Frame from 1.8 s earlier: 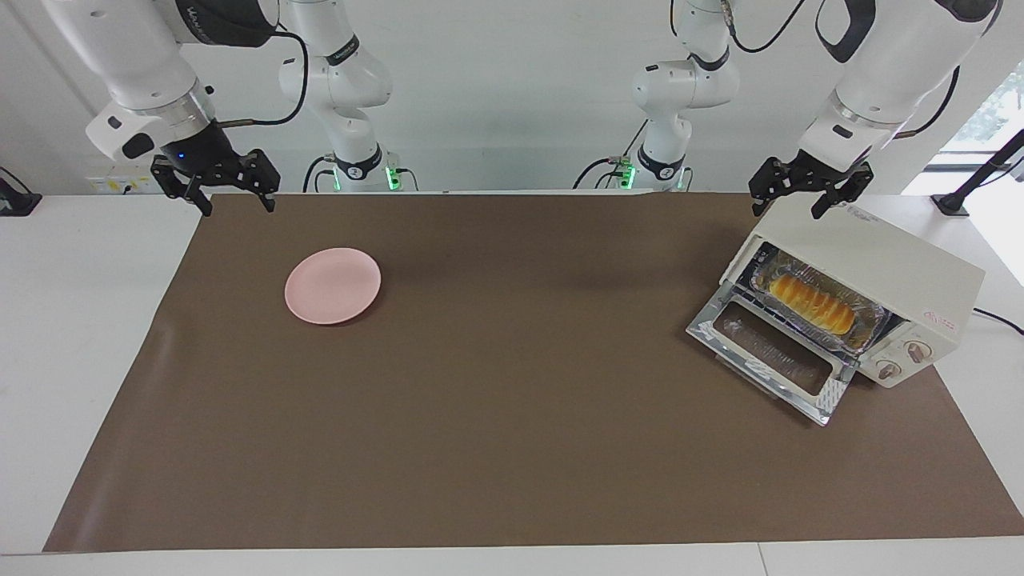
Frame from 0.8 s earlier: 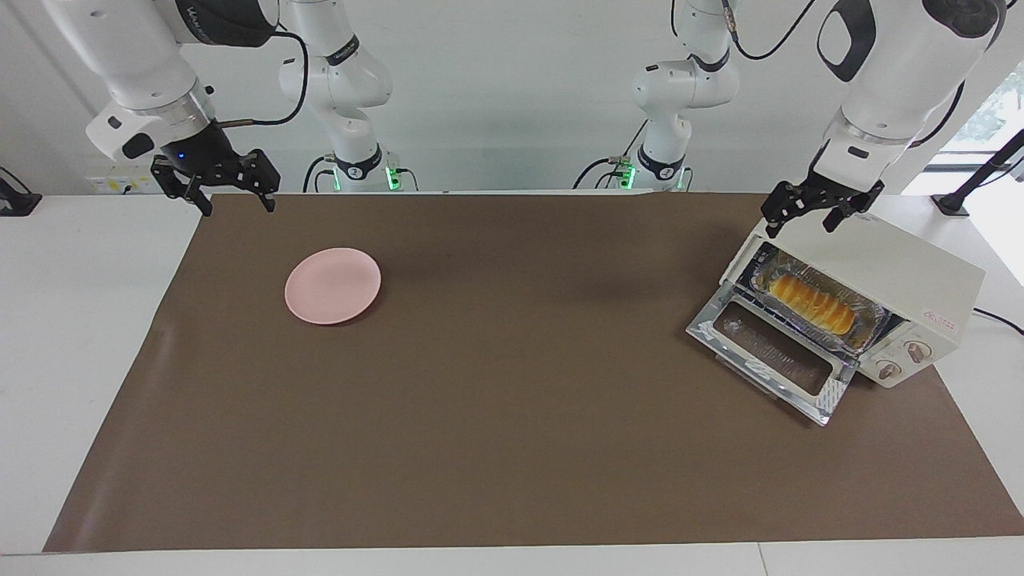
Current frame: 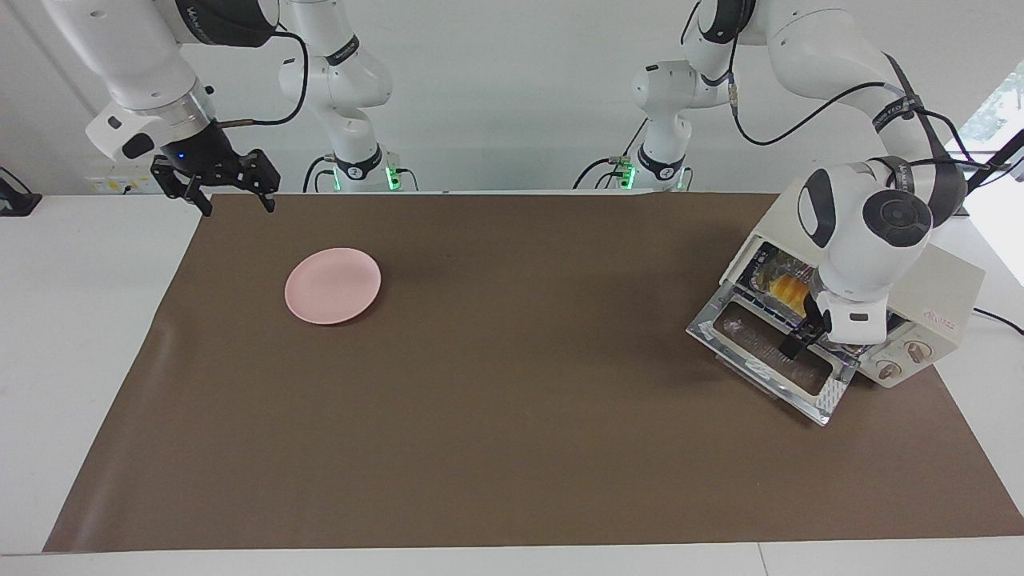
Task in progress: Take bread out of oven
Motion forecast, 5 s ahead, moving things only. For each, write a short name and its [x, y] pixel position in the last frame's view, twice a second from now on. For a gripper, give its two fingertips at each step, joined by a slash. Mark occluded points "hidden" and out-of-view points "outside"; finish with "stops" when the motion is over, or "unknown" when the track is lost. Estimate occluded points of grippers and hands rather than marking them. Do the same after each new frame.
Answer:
yellow ridged bread: [811, 304] [811, 304] [810, 305] [786, 324] [704, 331] [563, 326] [521, 333] stops
aluminium foil tray: [814, 302] [814, 302] [814, 303] [791, 320] [709, 328] [567, 324] [525, 329] stops
robot's left gripper: [791, 355]/[824, 325] [775, 349]/[805, 320] [777, 347]/[801, 325] [790, 333]/[791, 333] [671, 342]/[671, 342] [516, 325]/[516, 325] [489, 335]/[490, 335] [493, 339]/[530, 338] [732, 274]/[783, 261] [735, 211]/[786, 204] [735, 209]/[786, 204]
robot's right gripper: [211, 211]/[269, 208] [212, 210]/[270, 206] [212, 210]/[270, 206] [212, 210]/[270, 206] [212, 210]/[270, 206] [212, 210]/[270, 206] [212, 210]/[270, 206] [212, 210]/[270, 207] [280, 231]/[336, 230] [380, 284]/[430, 288] [451, 302]/[496, 307]

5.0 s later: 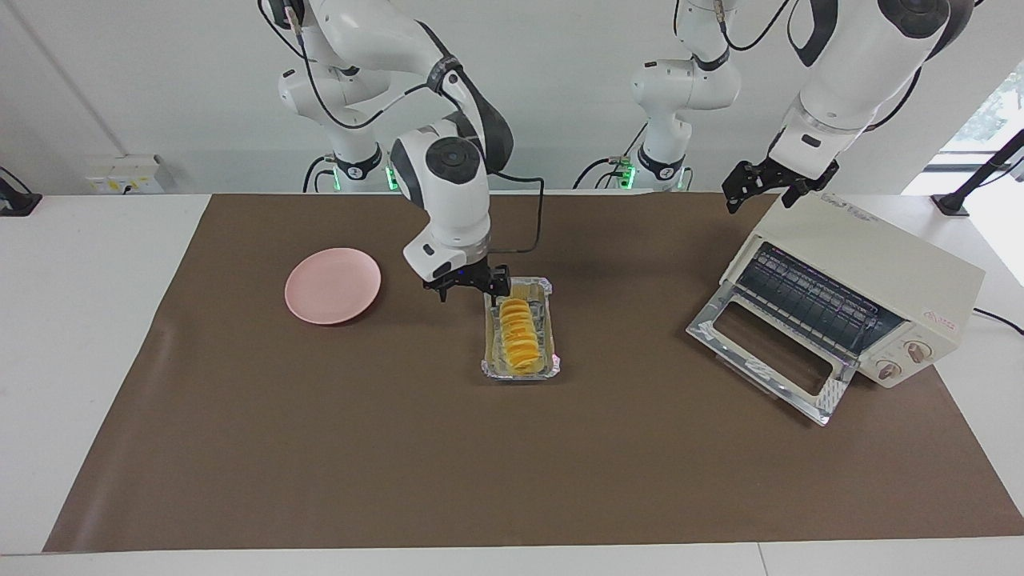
yellow ridged bread: [518, 336] [518, 336] [518, 336] [518, 336] [515, 335] [511, 337] [437, 362] [365, 393] [335, 409] stops
aluminium foil tray: [520, 330] [520, 330] [520, 330] [520, 330] [517, 330] [514, 333] [439, 358] [363, 388] [331, 404] stops
robot's right gripper: [448, 301]/[494, 305] [460, 324]/[503, 328] [458, 329]/[502, 333] [467, 334]/[495, 337] [485, 335]/[486, 335] [477, 335]/[478, 335] [374, 368]/[375, 368] [304, 404]/[306, 404] [298, 412]/[301, 412] [274, 406]/[316, 402] [290, 397]/[341, 391]

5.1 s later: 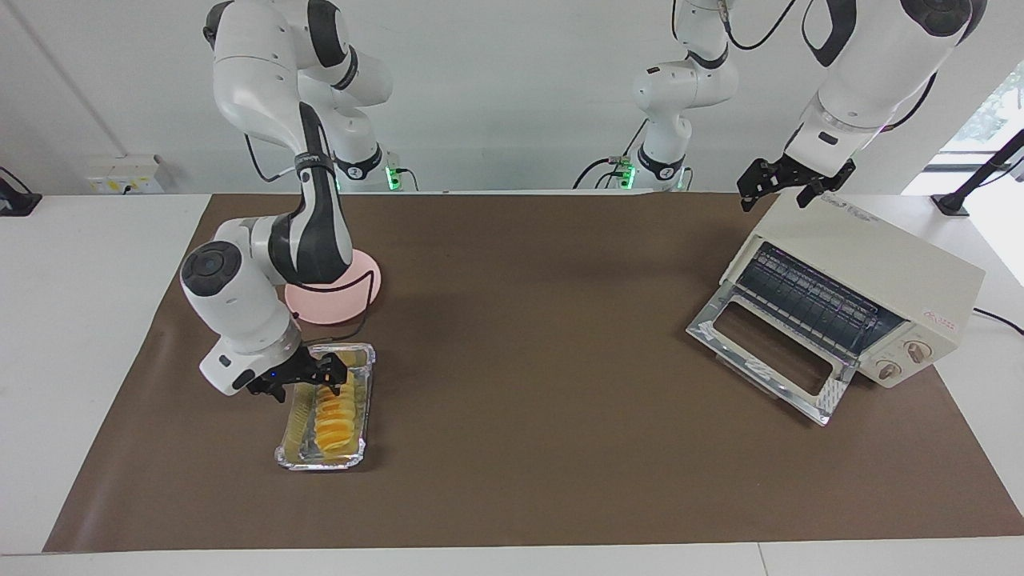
yellow ridged bread: [334, 410] [334, 410] [332, 412] [327, 408] [319, 378] [306, 307] [316, 284] [325, 283] [338, 289] stops
robot's right gripper: [295, 397]/[345, 392] [302, 405]/[351, 400] [316, 408]/[341, 406] [323, 407]/[329, 406] [314, 382]/[321, 382] [302, 301]/[309, 301] [312, 270]/[318, 269] [325, 283]/[331, 282] [338, 287]/[345, 286] [321, 285]/[358, 282] [284, 268]/[333, 266]

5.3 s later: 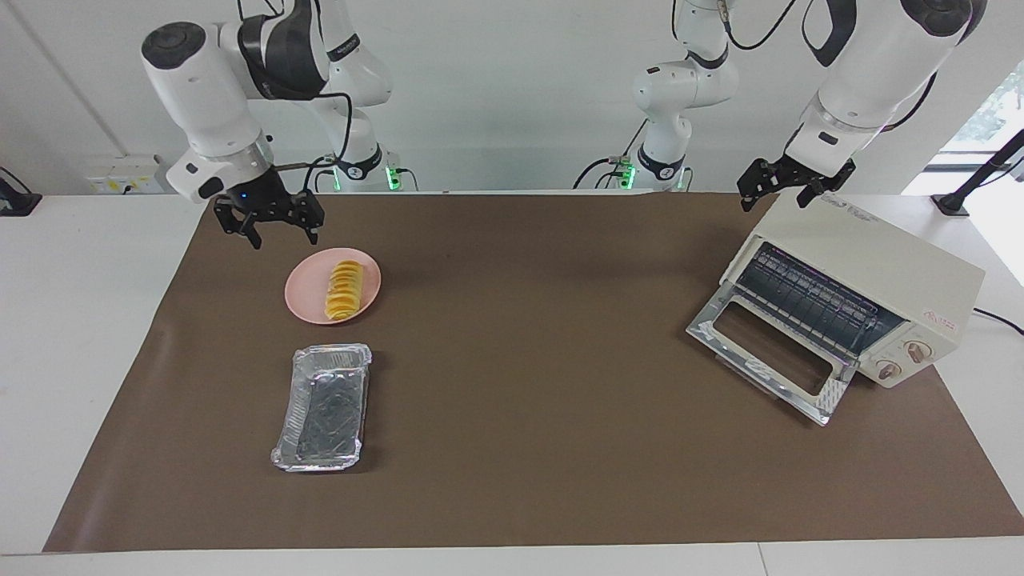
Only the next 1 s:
robot's right gripper: [260, 244]/[312, 240] [215, 195]/[273, 189] [210, 217]/[268, 211]

